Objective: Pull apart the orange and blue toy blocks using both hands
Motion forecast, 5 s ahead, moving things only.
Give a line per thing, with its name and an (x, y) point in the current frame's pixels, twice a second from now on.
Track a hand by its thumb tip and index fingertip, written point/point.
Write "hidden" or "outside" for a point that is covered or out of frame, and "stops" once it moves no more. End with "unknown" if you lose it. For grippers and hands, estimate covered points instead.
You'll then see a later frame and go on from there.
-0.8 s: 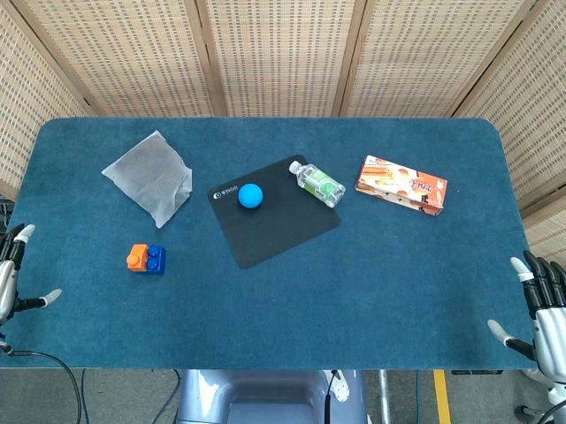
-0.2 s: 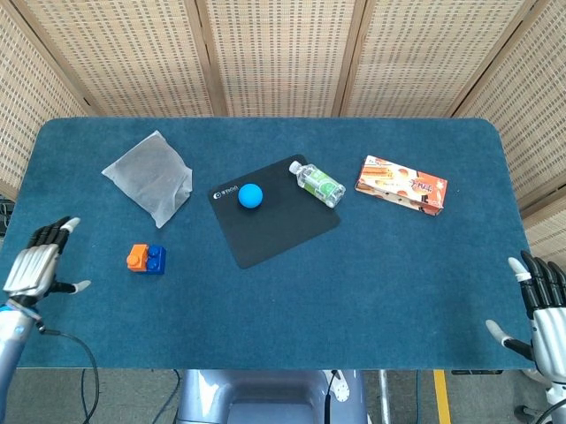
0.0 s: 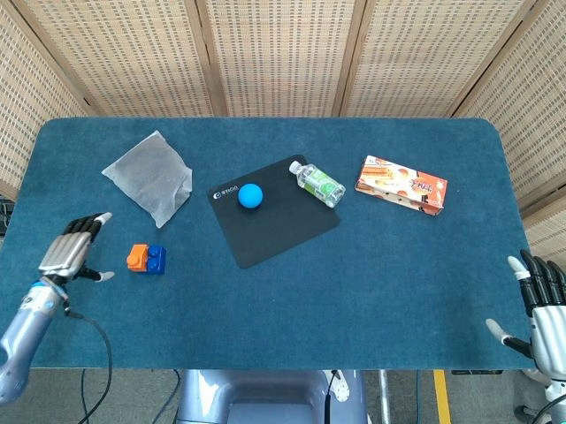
orange toy block: (138, 257) (138, 257) (138, 257) (138, 255) (133, 244) (139, 213) (193, 204) (232, 214) (247, 228) (255, 237) (258, 240)
blue toy block: (152, 261) (152, 261) (152, 261) (152, 259) (149, 246) (158, 206) (215, 193) (254, 203) (269, 218) (276, 228) (280, 231)
left robot hand: (113, 274)/(111, 214) (131, 274)/(134, 224) (138, 272)/(141, 232) (145, 269)/(146, 239) (142, 257)/(139, 229) (146, 222)/(142, 192) (198, 208)/(199, 179) (238, 216)/(238, 190) (252, 230)/(252, 206) (260, 238)/(260, 215) (264, 241)/(265, 217)
right robot hand: (487, 321)/(508, 257) (489, 319)/(512, 256) (489, 318)/(512, 256) (489, 318)/(511, 254) (488, 317)/(510, 254) (475, 307)/(492, 243) (439, 272)/(447, 206) (384, 252)/(381, 184) (342, 256)/(332, 190) (309, 257)/(295, 200) (294, 255)/(283, 211)

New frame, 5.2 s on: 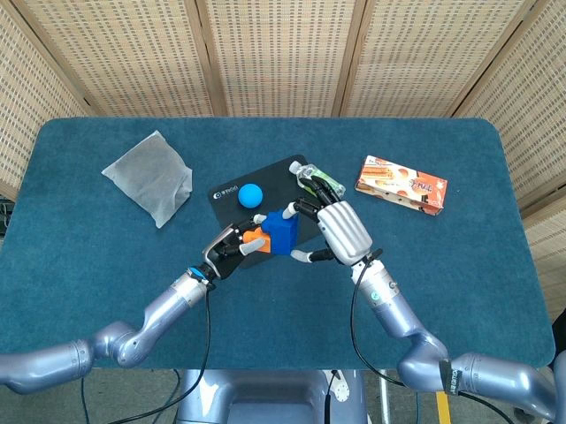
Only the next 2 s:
orange toy block: (258, 240) (253, 232) (206, 216) (169, 212) (204, 232)
blue toy block: (280, 231) (287, 228) (342, 220) (320, 239) (277, 234)
left robot hand: (264, 241)/(266, 218) (256, 236)/(262, 216) (210, 225)/(213, 198) (170, 230)/(166, 180) (115, 232)/(94, 169)
right robot hand: (292, 254)/(284, 216) (299, 248)/(294, 211) (351, 239)/(345, 205) (370, 244)/(364, 186) (415, 252)/(421, 187)

